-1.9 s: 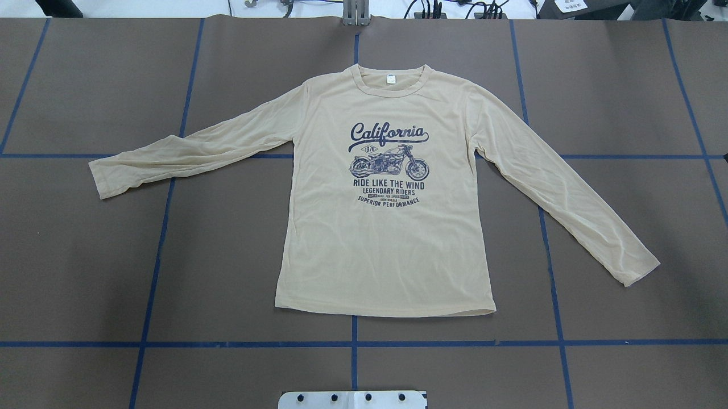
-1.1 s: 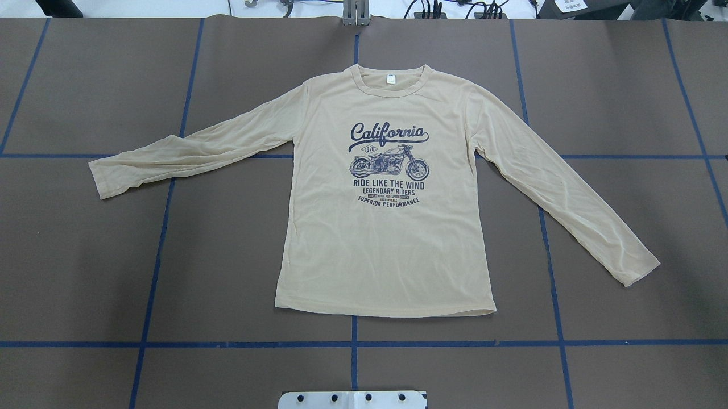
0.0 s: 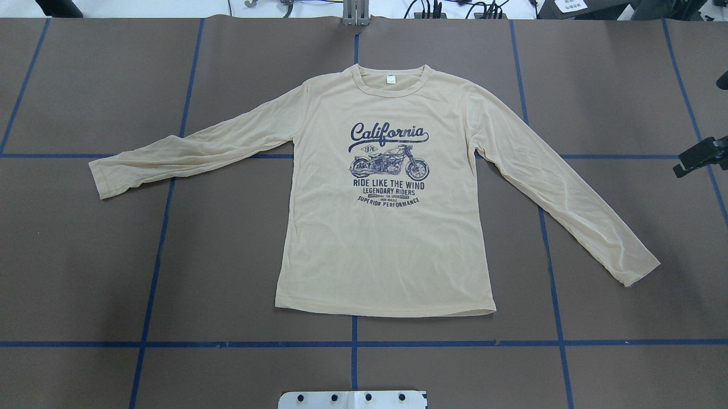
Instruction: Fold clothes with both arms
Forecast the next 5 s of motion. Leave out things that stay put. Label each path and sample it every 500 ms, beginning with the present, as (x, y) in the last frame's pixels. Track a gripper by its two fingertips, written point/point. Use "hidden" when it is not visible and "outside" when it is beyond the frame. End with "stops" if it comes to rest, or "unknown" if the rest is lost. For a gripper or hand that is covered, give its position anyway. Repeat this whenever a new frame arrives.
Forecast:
cream long-sleeve shirt: (384, 189) (384, 189) (384, 189) (384, 189) (384, 189) (384, 189) (384, 189) (379, 187) (371, 185) (366, 186) (364, 187)
robot's right gripper: (668, 177)/(710, 172) (644, 219)/(683, 222) (635, 239)/(673, 244) (632, 251)/(669, 258) (641, 258)/(668, 263) (648, 261)/(659, 263) (649, 258)/(649, 258) (583, 176)/(584, 176) (458, 90)/(458, 90) (338, 74)/(338, 74) (296, 87)/(297, 87)

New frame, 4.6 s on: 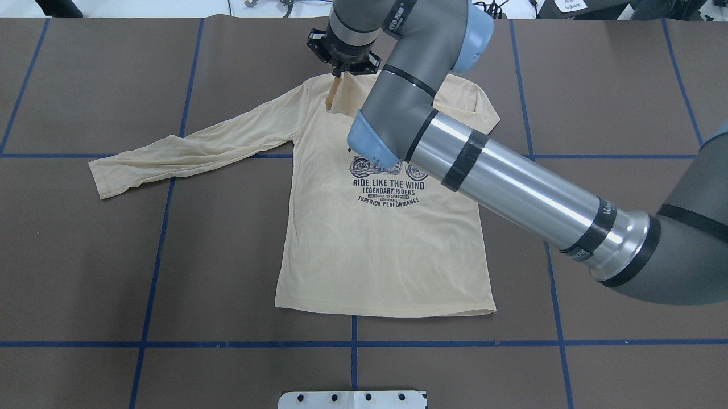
robot's left gripper: outside outside outside outside/(11, 175) (32, 151)/(64, 160) (63, 151)/(88, 158) (82, 158)/(97, 162) (84, 162)/(97, 166) (86, 163)/(97, 167) (96, 167)/(99, 168) (117, 168)/(117, 168)
robot's right gripper: (332, 75)/(332, 75) (294, 89)/(294, 89) (271, 82)/(283, 87) (257, 48)/(296, 72) (357, 77)/(398, 98) (459, 103)/(501, 117) (480, 110)/(523, 123) (481, 110)/(523, 122) (480, 109)/(523, 122) (482, 108)/(525, 121) (507, 113)/(550, 125)

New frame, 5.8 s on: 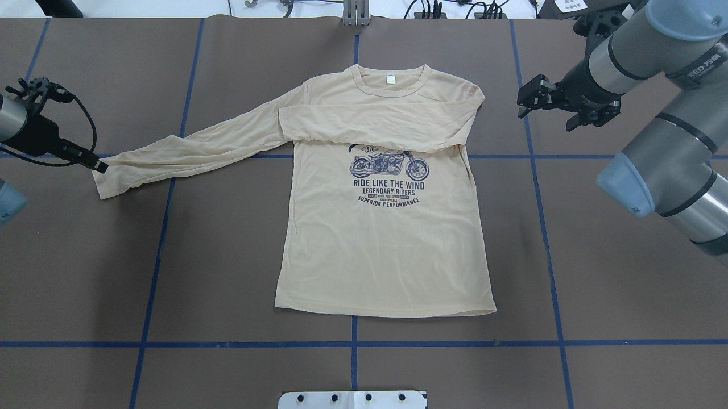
cream long-sleeve shirt: (363, 187) (363, 187) (363, 187) (363, 187) (363, 187) (363, 187) (363, 187) (364, 187) (368, 187) (373, 188) (382, 191)
robot's left gripper: (86, 164)/(96, 168) (82, 157)/(91, 160) (86, 156)/(95, 159) (87, 158)/(96, 161) (88, 160)/(96, 162) (89, 160)/(97, 163) (93, 164)/(97, 165) (105, 166)/(105, 166) (169, 132)/(169, 132) (294, 123)/(294, 122) (388, 96)/(389, 95)
robot's right gripper: (523, 116)/(567, 128) (525, 116)/(568, 128) (525, 116)/(569, 128) (524, 116)/(568, 128) (523, 116)/(567, 128) (523, 116)/(567, 128) (523, 116)/(567, 128) (525, 115)/(569, 127) (546, 113)/(591, 123) (586, 116)/(632, 121) (630, 124)/(677, 124)

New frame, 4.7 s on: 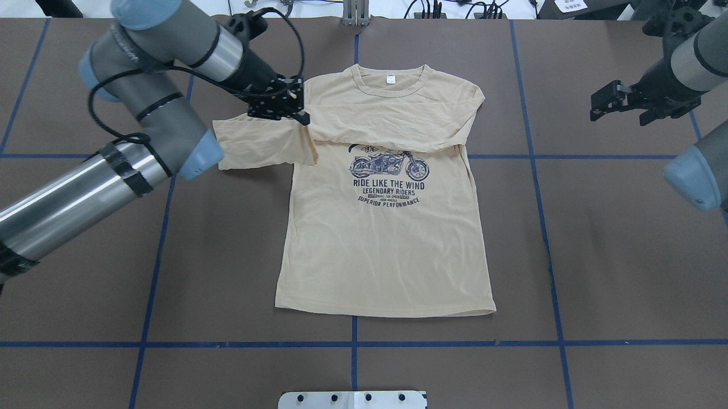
robot's left gripper: (341, 113)/(341, 112) (408, 91)/(409, 91) (439, 86)/(439, 86) (461, 88)/(462, 88) (476, 94)/(477, 94) (471, 105)/(494, 92) (424, 123)/(464, 101) (339, 142)/(379, 127) (285, 145)/(326, 135) (271, 148)/(312, 138) (267, 148)/(309, 138)
robot's right gripper: (606, 120)/(652, 122) (641, 125)/(688, 123) (646, 125)/(693, 122) (652, 125)/(698, 121) (653, 125)/(699, 122) (651, 125)/(697, 121) (609, 129)/(653, 140) (536, 183)/(575, 208) (487, 241)/(520, 272) (472, 292)/(501, 324) (478, 297)/(506, 326)

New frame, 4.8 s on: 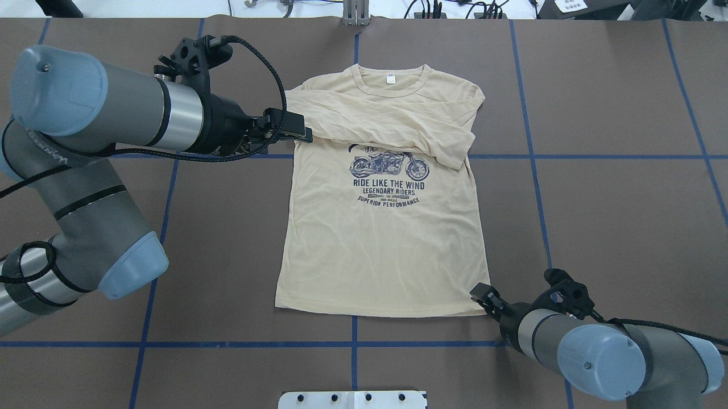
robot's left gripper: (269, 147)/(310, 137) (264, 150)/(305, 140) (263, 150)/(304, 141) (264, 152)/(305, 143) (258, 199)/(297, 185) (244, 290)/(280, 273) (259, 304)/(289, 291) (267, 307)/(295, 295) (268, 307)/(295, 295) (270, 308)/(294, 298) (276, 307)/(288, 301)
robot's right gripper: (476, 297)/(504, 326) (480, 298)/(507, 326) (483, 302)/(502, 321) (490, 305)/(491, 305) (492, 300)/(492, 300) stops

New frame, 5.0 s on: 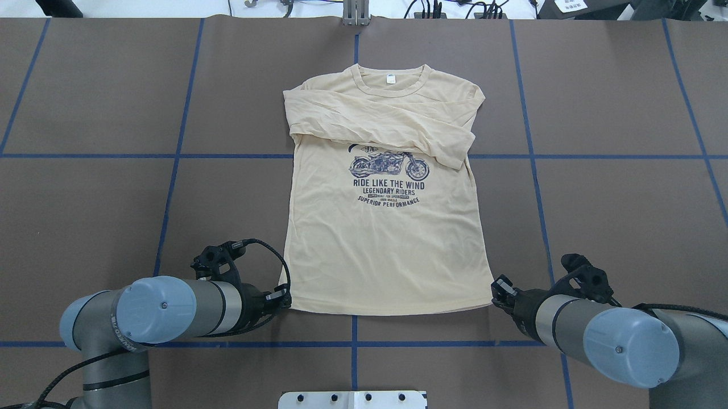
cream long-sleeve shirt: (386, 192) (388, 193) (390, 200) (392, 218) (392, 223) (388, 201) (386, 173) (386, 165) (386, 159) stops
robot's left gripper: (275, 307)/(289, 301) (284, 303)/(284, 303) (289, 314)/(290, 314) (289, 335)/(290, 335) (293, 317)/(293, 317) (289, 230)/(289, 230) (279, 184)/(279, 184) (280, 147)/(281, 147) (285, 122)/(285, 122) (288, 116)/(288, 116) (284, 116)/(285, 116)
robot's right gripper: (497, 299)/(497, 299) (497, 298)/(497, 299) (509, 307)/(509, 307) (519, 325)/(519, 325) (521, 299)/(521, 299) (494, 233)/(494, 234) (506, 173)/(506, 173) (485, 113)/(486, 113) (480, 102)/(480, 102) (472, 105)/(472, 105) (468, 104)/(470, 105)

